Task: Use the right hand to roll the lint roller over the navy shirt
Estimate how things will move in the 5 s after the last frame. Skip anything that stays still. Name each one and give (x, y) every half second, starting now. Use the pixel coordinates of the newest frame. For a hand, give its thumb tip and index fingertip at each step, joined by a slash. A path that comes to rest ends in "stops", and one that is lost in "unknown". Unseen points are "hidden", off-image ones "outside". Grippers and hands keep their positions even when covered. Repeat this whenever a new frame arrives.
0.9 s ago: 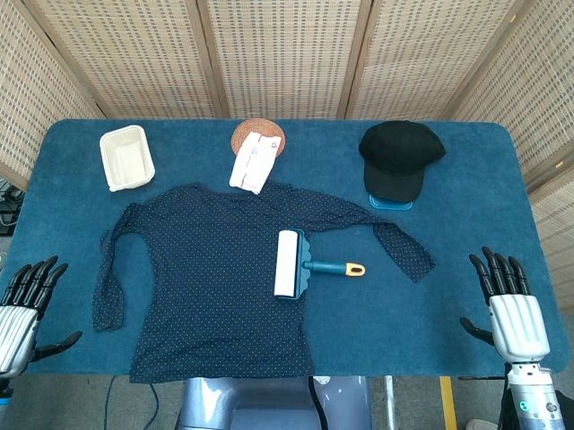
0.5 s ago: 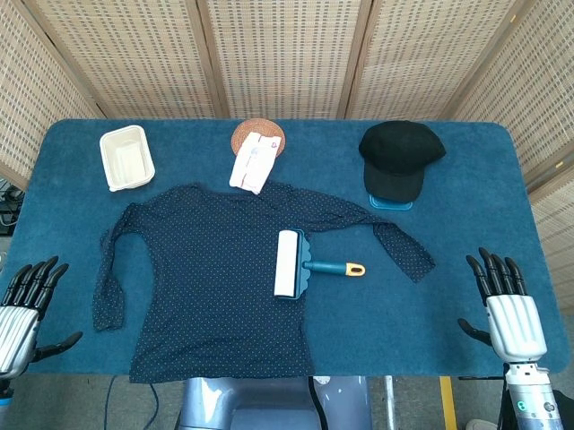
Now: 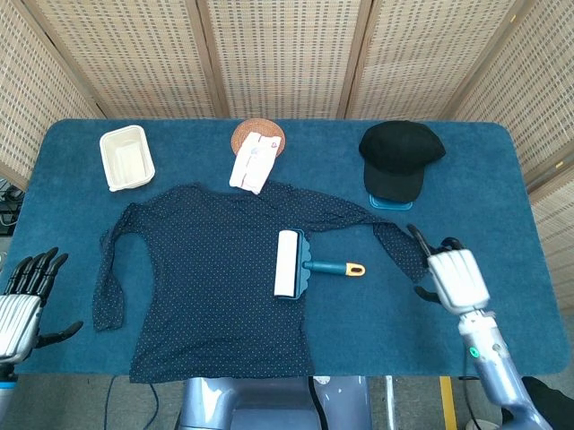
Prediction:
teal lint roller with white roll: (306, 265) (306, 265) (306, 265) (306, 265) (304, 265) (305, 264) (288, 258) (255, 265) (281, 255) (307, 243) (283, 260)
left robot hand: (82, 322)/(67, 254) (79, 319)/(62, 251) (73, 318)/(53, 248) (72, 317)/(53, 248) (73, 316)/(55, 247) (76, 315)/(59, 246) (74, 311)/(56, 243) (71, 307)/(52, 239) (73, 308)/(55, 239) (77, 310)/(59, 241) (77, 309)/(60, 240)
right robot hand: (415, 288)/(409, 225) (351, 274)/(335, 217) (321, 270)/(314, 236) (317, 270)/(313, 245) (314, 271)/(312, 253) (315, 270)/(314, 253) (296, 262)/(292, 245) (259, 267)/(253, 250) (283, 260)/(277, 244) (308, 250)/(302, 235) (285, 265)/(278, 250)

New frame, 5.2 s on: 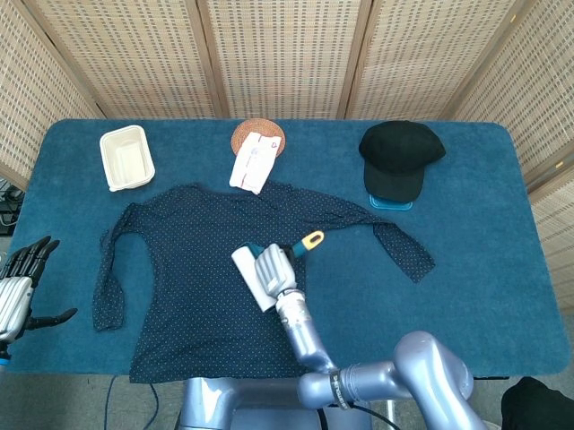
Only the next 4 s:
teal lint roller with white roll: (268, 269) (256, 280) (281, 263) (293, 254) (263, 274) (252, 283) (285, 264) (294, 262) (294, 262)
left robot hand: (76, 309)/(59, 240) (77, 309)/(60, 240) (78, 310)/(61, 241) (79, 310)/(63, 241) (78, 308)/(61, 240) (77, 309)/(60, 240) (78, 310)/(63, 240) (80, 312)/(65, 243) (82, 320)/(67, 250)
right robot hand: (271, 274)/(264, 259) (259, 287)/(252, 272) (283, 271)/(277, 255) (295, 263)/(289, 246) (266, 283)/(259, 266) (254, 291)/(248, 275) (286, 270)/(279, 251) (302, 258)/(291, 219) (350, 244)/(337, 198)

